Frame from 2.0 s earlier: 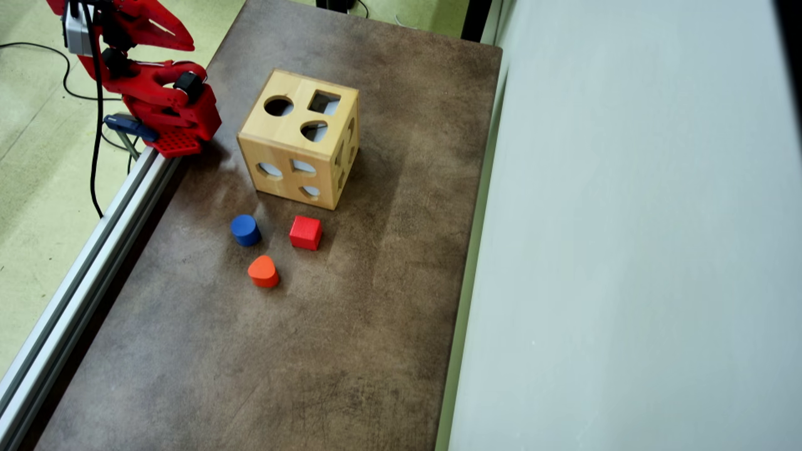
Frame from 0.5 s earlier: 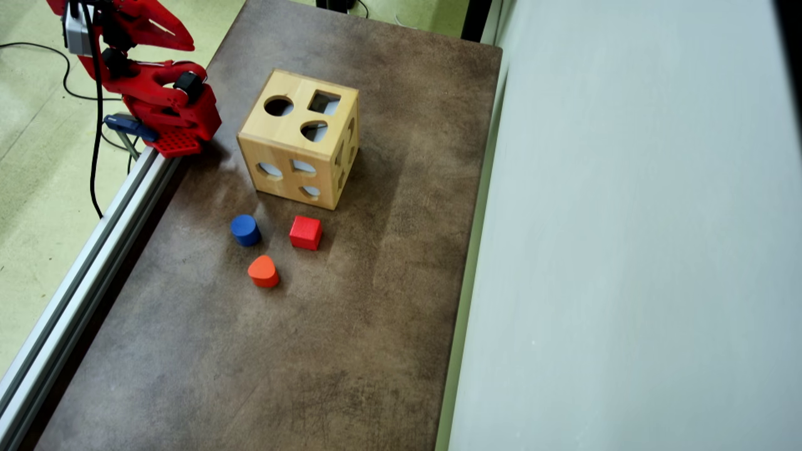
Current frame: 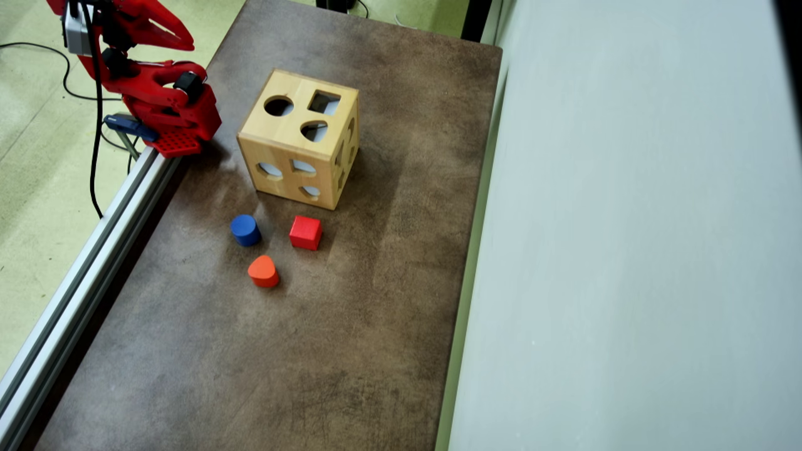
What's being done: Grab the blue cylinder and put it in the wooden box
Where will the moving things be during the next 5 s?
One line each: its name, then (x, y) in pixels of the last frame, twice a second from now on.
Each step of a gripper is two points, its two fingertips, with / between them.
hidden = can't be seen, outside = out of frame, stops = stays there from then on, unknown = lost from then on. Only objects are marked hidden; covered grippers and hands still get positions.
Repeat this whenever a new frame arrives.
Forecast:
gripper: (199, 51)/(199, 50) (212, 40)/(212, 39) (204, 105)/(204, 105) (187, 160)/(188, 160) (200, 189)/(201, 189) (209, 208)/(215, 209) (211, 213)/(228, 217) (213, 220)/(235, 225) (234, 226)/(255, 232) (232, 203)/(254, 212) (233, 206)/(255, 215)

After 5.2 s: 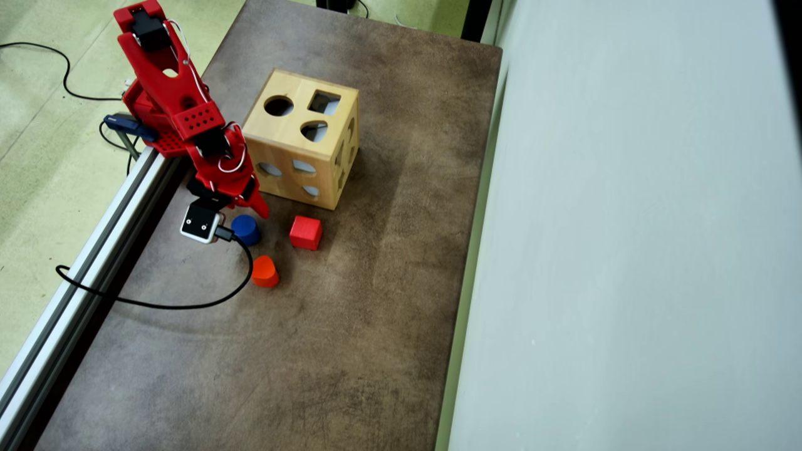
blue cylinder: (246, 231) (246, 231) (246, 231) (246, 231) (243, 230) (243, 230) (243, 231) (241, 227) (233, 210) (234, 169) (254, 133)
gripper: (234, 208)/(256, 218) (235, 210)/(256, 219) (231, 214)/(252, 224) (230, 221)/(251, 232) (232, 224)/(252, 235) (232, 224)/(247, 232) (233, 224)/(247, 232) (233, 224)/(247, 232) (224, 205)/(239, 213) (218, 173)/(231, 178) (257, 128)/(271, 127)

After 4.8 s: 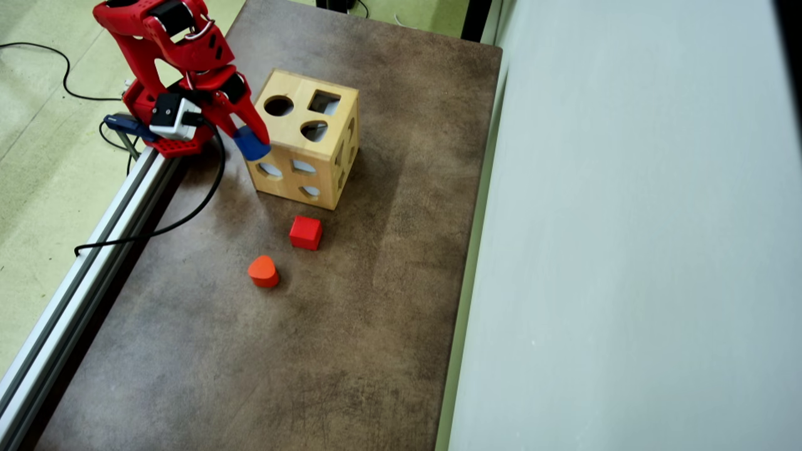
blue cylinder: (251, 142) (260, 121) (268, 101) (272, 93) (273, 96) (275, 98) (277, 105) (278, 114) hidden hidden hidden
gripper: (243, 145)/(257, 147) (270, 109)/(284, 107) (266, 98)/(282, 94) (266, 96)/(282, 93) (265, 100)/(282, 98) (266, 99)/(283, 97) (267, 98)/(284, 95) (267, 97)/(291, 94) (267, 97)/(294, 93) (260, 71)/(283, 60) (209, 37)/(214, 12)

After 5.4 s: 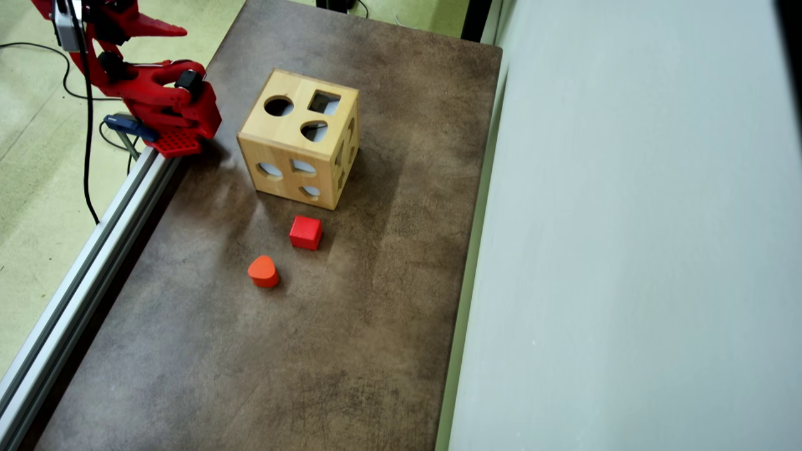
gripper: (195, 38)/(194, 12) (192, 43)/(192, 38) stops

